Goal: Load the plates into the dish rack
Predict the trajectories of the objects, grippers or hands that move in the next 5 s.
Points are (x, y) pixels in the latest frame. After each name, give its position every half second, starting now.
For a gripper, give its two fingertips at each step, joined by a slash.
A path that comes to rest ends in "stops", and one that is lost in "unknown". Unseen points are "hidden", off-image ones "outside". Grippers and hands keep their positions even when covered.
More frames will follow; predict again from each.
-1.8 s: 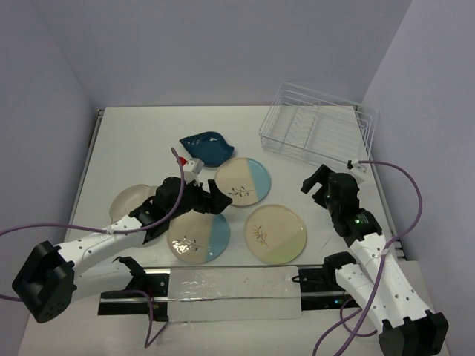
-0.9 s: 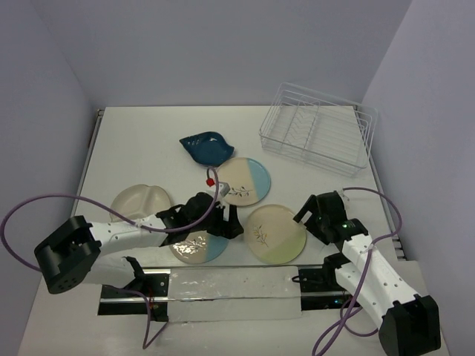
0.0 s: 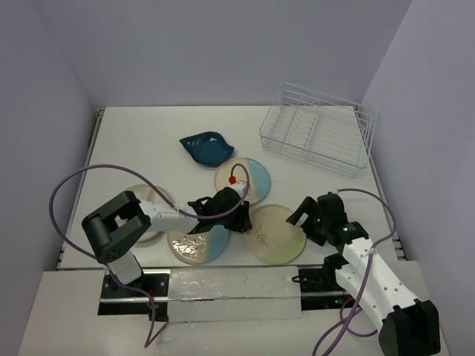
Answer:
cream and green plate: (275, 234) (270, 234) (266, 232) (264, 228) (262, 225) (261, 225) (270, 188) (281, 109) (291, 75) (302, 80) (303, 95)
robot's left gripper: (245, 225)/(251, 227) (245, 223)/(246, 224) (240, 220)/(241, 221) (237, 220)/(238, 220) (242, 225)/(242, 225) (246, 224)/(246, 224) (227, 184)/(247, 189) (181, 141)/(204, 139) (171, 140)/(195, 136) (174, 147)/(198, 144) (179, 150)/(203, 148)
robot's right gripper: (287, 221)/(305, 235) (284, 225)/(301, 234) (280, 228)/(295, 234) (279, 219)/(293, 225) (267, 207)/(275, 210) (270, 215)/(273, 215) (279, 181)/(283, 181) (281, 102)/(285, 101) (286, 55)/(289, 52) (301, 70)/(303, 67) (297, 90)/(300, 87)

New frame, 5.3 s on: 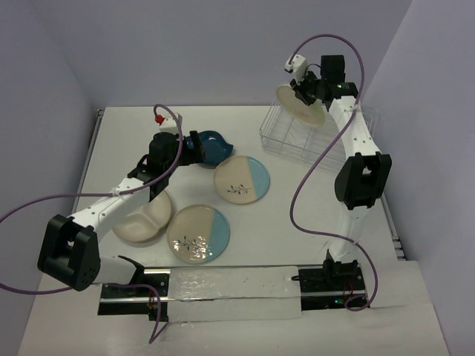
cream and green plate: (301, 105) (304, 88) (307, 82) (310, 92) (314, 91) (316, 95) (311, 98) (297, 104) (291, 103) (289, 102) (288, 101)
white wire dish rack: (318, 128) (318, 128) (318, 128) (318, 128) (318, 128) (318, 128) (311, 134) (297, 143) stops
robot's left gripper: (181, 149)/(204, 148) (191, 147)/(213, 147) (241, 103)/(261, 106) (252, 111)/(271, 112) (260, 117)/(276, 120) (259, 127)/(268, 128) (255, 132)/(255, 132) (238, 137)/(238, 137) (227, 135)/(242, 140) (220, 118)/(241, 124) (206, 113)/(229, 116)
robot's right gripper: (297, 95)/(299, 92) (297, 83)/(300, 80) (301, 72)/(304, 69) (304, 83)/(307, 80) (313, 73)/(316, 69) (312, 85)/(315, 82) (309, 84)/(312, 81) (293, 94)/(295, 91) (287, 93)/(290, 90) stops

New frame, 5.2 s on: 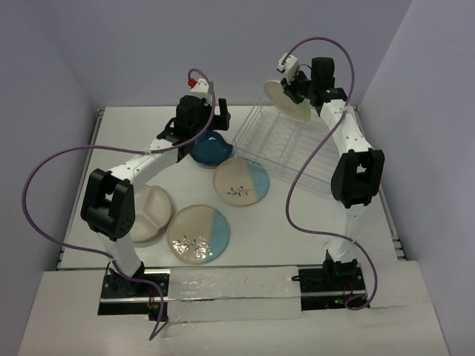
cream and green plate: (287, 101) (287, 101) (286, 101) (289, 101) (291, 105) (289, 111) (287, 114) (288, 112) stops
robot's left gripper: (206, 113)/(229, 115) (206, 113)/(228, 115) (205, 110)/(228, 113) (204, 112)/(227, 115) (204, 111)/(227, 113) (203, 110)/(226, 113) (204, 111)/(227, 115) (204, 112)/(227, 115) (200, 119)/(223, 121) (188, 151)/(209, 147) (194, 172)/(214, 168)
robot's right gripper: (285, 92)/(287, 89) (284, 92)/(286, 89) (284, 92)/(286, 89) (287, 94)/(289, 91) (289, 101)/(291, 98) (288, 101)/(289, 98) (286, 104)/(288, 101) (284, 100)/(292, 89) (282, 81)/(301, 65) (251, 76)/(275, 65) (255, 164)/(278, 161)

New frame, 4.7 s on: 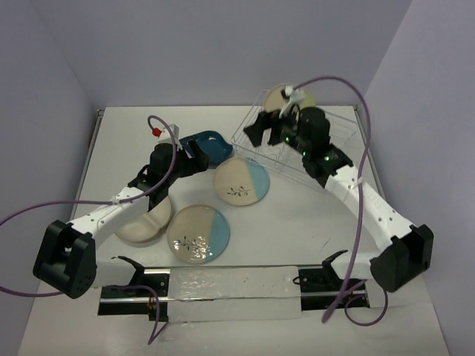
cream and blue plate: (241, 181) (241, 181) (241, 181) (241, 182) (237, 189) (236, 191) (235, 190) (230, 182) (230, 180) (233, 171) (257, 106)
robot's left gripper: (188, 162)/(209, 157) (198, 176)/(218, 172) (207, 179)/(222, 179) (213, 182)/(214, 182) (209, 189)/(209, 189) (208, 190)/(208, 190) (207, 189)/(207, 189) (206, 189)/(206, 189) (209, 190)/(209, 190) (201, 185)/(220, 183) (170, 159)/(193, 152)
robot's right gripper: (245, 127)/(268, 120) (258, 160)/(281, 159) (262, 169)/(285, 171) (255, 178)/(277, 182) (250, 183)/(272, 187) (242, 186)/(263, 191) (240, 186)/(260, 191) (236, 168)/(254, 174) (232, 176)/(241, 179) (238, 171)/(241, 171) (261, 106)/(264, 104)

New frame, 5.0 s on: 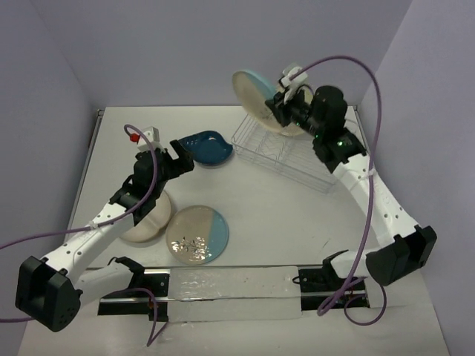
cream and blue plate: (259, 101) (286, 106) (286, 109) (285, 113) stops
robot's left gripper: (169, 161)/(191, 153) (161, 167)/(184, 160) (165, 166)/(188, 159) (165, 165)/(188, 159) (165, 166)/(188, 159) (166, 166)/(188, 159) (164, 164)/(187, 157) (165, 187)/(186, 176) (173, 223)/(194, 211) (167, 249)/(188, 234) (167, 254)/(182, 242)
robot's right gripper: (265, 101)/(269, 98) (290, 100)/(292, 96) (289, 104)/(291, 101) (287, 109)/(289, 106) (285, 111)/(287, 109) (284, 108)/(290, 100) (282, 100)/(300, 84) (271, 80)/(296, 68) (228, 161)/(247, 151) (217, 191)/(234, 182) (210, 205)/(225, 196)

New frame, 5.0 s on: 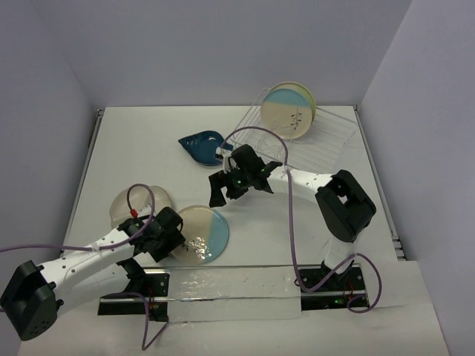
cream and blue plate: (197, 235) (202, 232) (205, 229) (203, 226) (207, 225) (214, 198) (267, 115) (282, 113) stops
robot's left gripper: (167, 253)/(182, 242) (176, 248)/(181, 244) (179, 245)/(180, 244) (178, 245)/(179, 245) (183, 241)/(183, 240) (174, 224)/(194, 211) (173, 197)/(194, 184) (182, 175)/(201, 162) (182, 169)/(200, 156) (182, 166)/(200, 153) (186, 159)/(204, 146)
robot's right gripper: (210, 205)/(225, 196) (209, 214)/(224, 206) (210, 214)/(224, 208) (208, 205)/(217, 201) (210, 214)/(214, 213) (214, 189)/(217, 187) (271, 99)/(274, 96) (282, 108)/(284, 105) (277, 104)/(279, 101) (275, 111)/(277, 108) (278, 108)/(281, 105)

